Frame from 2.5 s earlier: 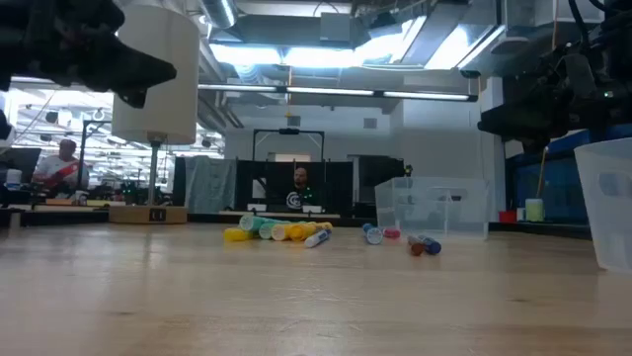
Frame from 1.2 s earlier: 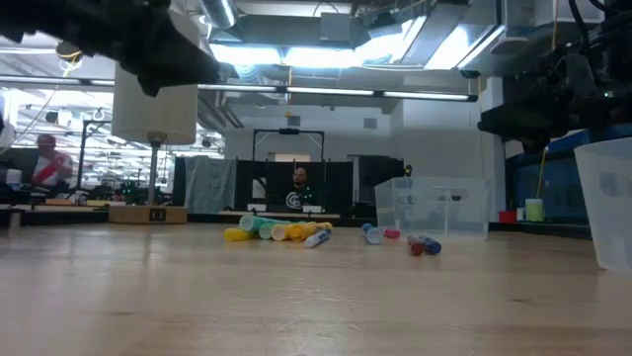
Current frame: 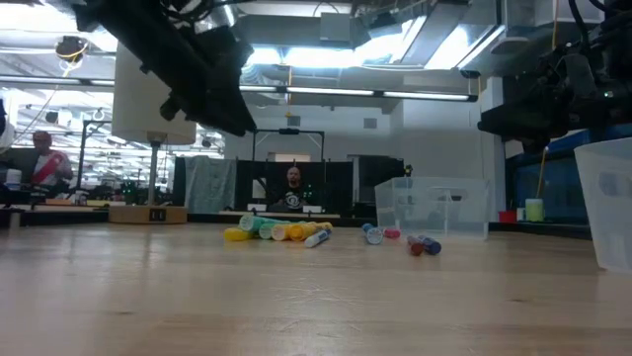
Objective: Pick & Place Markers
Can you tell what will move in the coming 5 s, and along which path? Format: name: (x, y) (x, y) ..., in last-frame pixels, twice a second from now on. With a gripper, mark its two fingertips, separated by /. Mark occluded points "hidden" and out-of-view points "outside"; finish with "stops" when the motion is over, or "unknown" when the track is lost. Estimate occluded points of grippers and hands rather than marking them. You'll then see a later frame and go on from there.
slim yellow highlighter: (249, 229) (249, 229) (249, 229) (249, 229) (249, 229) (249, 229) (242, 229) (236, 229) (234, 229) (234, 222) (243, 190)
robot's left gripper: (245, 134)/(254, 130) (247, 139)/(256, 136) (241, 170)/(251, 169) (236, 193)/(247, 192) (234, 202)/(246, 202) (235, 223)/(246, 224) (231, 230)/(242, 231) (229, 233)/(234, 234) (230, 231)/(233, 232) (236, 226)/(237, 227) (247, 192)/(249, 192)

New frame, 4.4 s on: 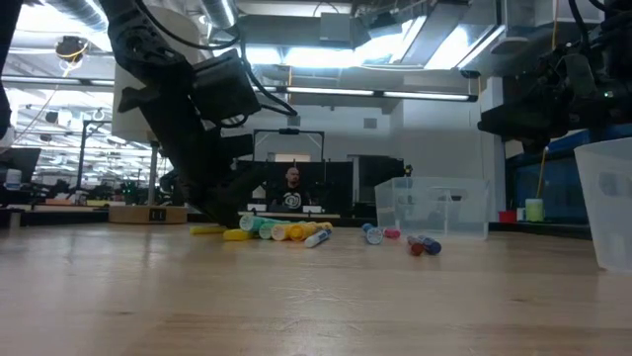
slim yellow highlighter: (232, 228) (241, 197) (247, 155) (248, 117) (242, 81) (195, 35) hidden hidden hidden hidden hidden
robot's left gripper: (234, 229)/(236, 229) (244, 201)/(246, 202) (253, 151)/(255, 151) (253, 113)/(255, 113) (247, 84)/(248, 83) (218, 27)/(217, 25) outside outside outside outside outside

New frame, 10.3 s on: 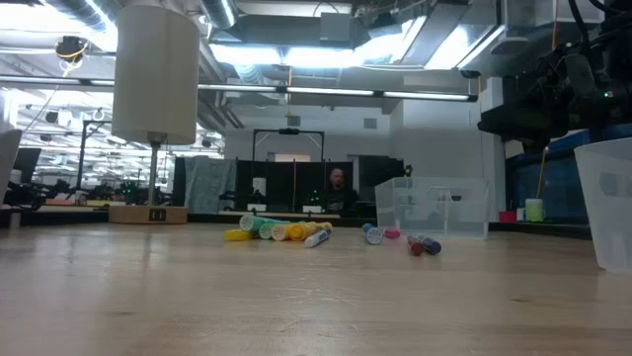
robot's left gripper: outside outside outside (146, 11)/outside (194, 31)/(199, 18) (231, 60)/(238, 52) (254, 105)/(262, 100) (264, 130)/(271, 126) (287, 169)/(298, 169) (287, 187)/(300, 189) (265, 205)/(278, 209)

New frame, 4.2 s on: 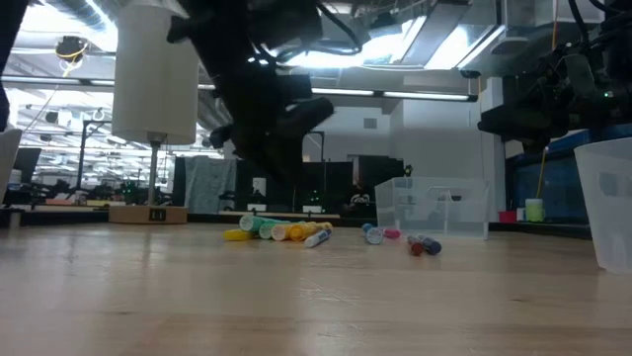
teal marker: (265, 224) (263, 224) (262, 224) (260, 224) (260, 223) (259, 222) (265, 189) (275, 135) (289, 87) (314, 63) (340, 40)
yellow marker: (243, 234) (242, 234) (241, 234) (239, 234) (235, 233) (231, 233) stops
robot's left gripper: (288, 185)/(302, 185) (275, 191)/(288, 195) (265, 209)/(278, 213) (262, 217)/(274, 221) (255, 227)/(265, 231) (260, 226)/(266, 228) (262, 220)/(267, 224) (277, 152)/(283, 154) (293, 82)/(298, 82) (327, 56)/(332, 55) (344, 43)/(348, 37)
robot's right gripper: (482, 122)/(479, 130) (482, 122)/(479, 130) (482, 122)/(479, 130) (482, 122)/(479, 130) (482, 122)/(479, 130) (482, 122)/(479, 130) (482, 122)/(479, 129) (482, 122)/(479, 130) (482, 122)/(479, 130) (481, 119)/(479, 130) (480, 88)/(477, 103)

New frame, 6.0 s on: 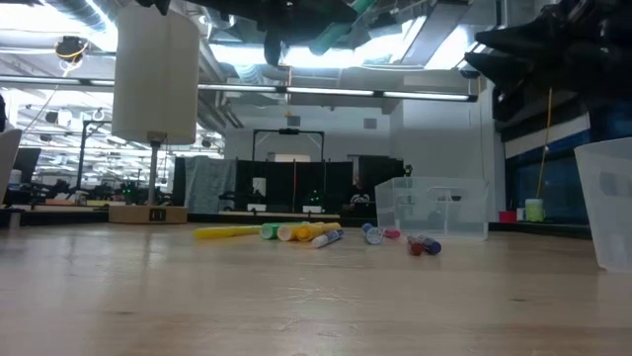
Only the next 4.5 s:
teal marker: (345, 22) (343, 25) (343, 25) (343, 23) (343, 22) (345, 22) (346, 29) (344, 39) (357, 56) (372, 81)
robot's left gripper: (352, 25)/(355, 18) (348, 30)/(352, 23) (349, 29)/(352, 23) (350, 30)/(354, 23) (352, 25)/(355, 18) (357, 17)/(360, 9) (355, 31)/(359, 23) (348, 50)/(353, 41) (338, 71)/(350, 54) (327, 94)/(338, 78)
robot's right gripper: (470, 39)/(460, 56) (418, 12)/(409, 29) (369, 4)/(361, 22) outside/(355, 26) (360, 1)/(355, 23) outside/(351, 19) (340, 10)/(338, 22) (340, 19)/(339, 26) (350, 33)/(349, 39) (362, 66)/(363, 71)

